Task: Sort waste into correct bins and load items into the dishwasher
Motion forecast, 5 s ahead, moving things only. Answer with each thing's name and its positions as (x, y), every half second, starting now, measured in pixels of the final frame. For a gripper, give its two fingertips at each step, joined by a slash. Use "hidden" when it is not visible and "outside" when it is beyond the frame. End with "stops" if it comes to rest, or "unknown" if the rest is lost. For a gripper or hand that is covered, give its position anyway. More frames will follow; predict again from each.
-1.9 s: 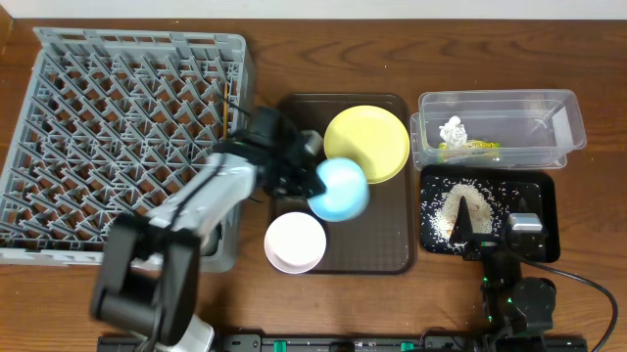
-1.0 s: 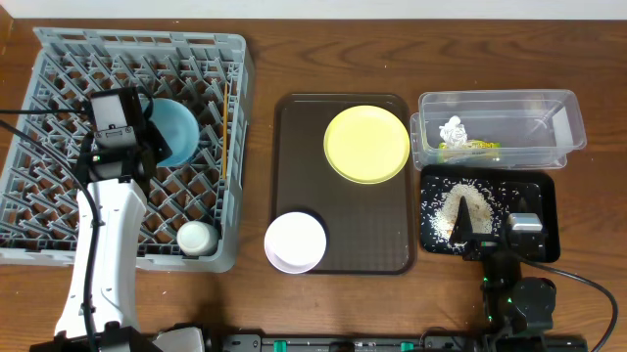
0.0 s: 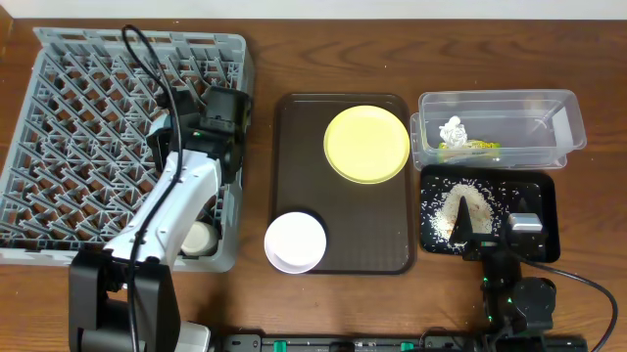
light blue bowl: (169, 135) (157, 133) (186, 132) (201, 154) (209, 158) stops
pale pink bowl: (295, 242) (295, 242) (295, 242) (295, 242) (295, 242) (301, 242) (323, 242) (348, 238) (344, 217) (341, 196) (229, 158)
left gripper: (155, 141)/(161, 143) (136, 136)/(142, 140) (165, 136)/(170, 140) (179, 152)/(187, 155) (245, 203)/(223, 182) (281, 229)/(263, 224) (314, 234)/(300, 237) (338, 224)/(329, 229) (332, 212)/(324, 217) (326, 201)/(318, 205) (222, 173)/(215, 177)

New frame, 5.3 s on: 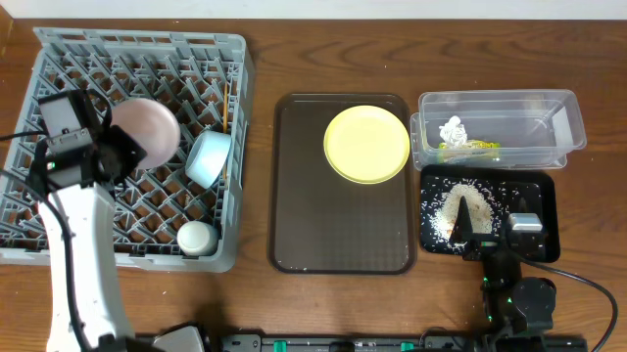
pale pink bowl: (145, 133) (141, 134) (139, 134) (148, 134) (144, 131) (152, 135) (160, 140) (162, 141) (162, 141) hidden (178, 146)
left gripper: (145, 154)/(138, 157) (130, 145)/(131, 149) (120, 138)/(127, 142) (129, 139)/(136, 143) (127, 131)/(134, 136) (145, 132)/(154, 142) (162, 134)/(173, 148) (198, 141)/(200, 137) (239, 150)/(227, 121) (189, 132)/(157, 125) (199, 147)/(160, 140)

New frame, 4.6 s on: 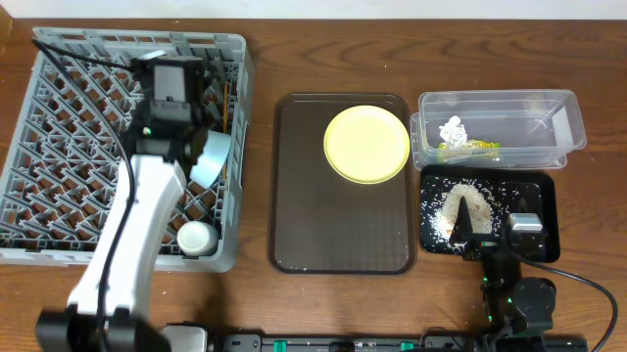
yellow plate: (366, 144) (366, 144) (366, 144) (366, 144) (368, 143) (373, 144) (339, 127) (219, 103) (116, 114) (95, 121) (114, 125)
left gripper: (182, 132)/(147, 127) (204, 151)/(163, 143) (230, 147)/(195, 148) (303, 135)/(288, 144) (334, 140)/(329, 152) (337, 149)/(333, 158) (298, 137)/(292, 142) (180, 130)/(174, 136) (92, 151)/(85, 156) (83, 151)/(76, 155) (115, 145)/(107, 149)

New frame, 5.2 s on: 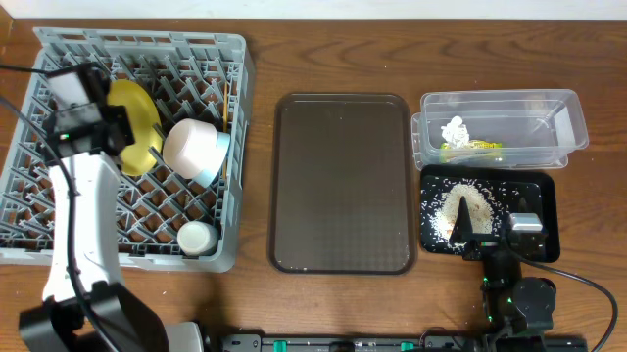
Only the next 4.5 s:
left gripper: (131, 143)/(123, 146) (188, 127)/(118, 127) (227, 158)/(147, 158) (221, 167)/(137, 174) (215, 176)/(127, 190) (226, 192)/(160, 195) (230, 198)/(174, 198) stops

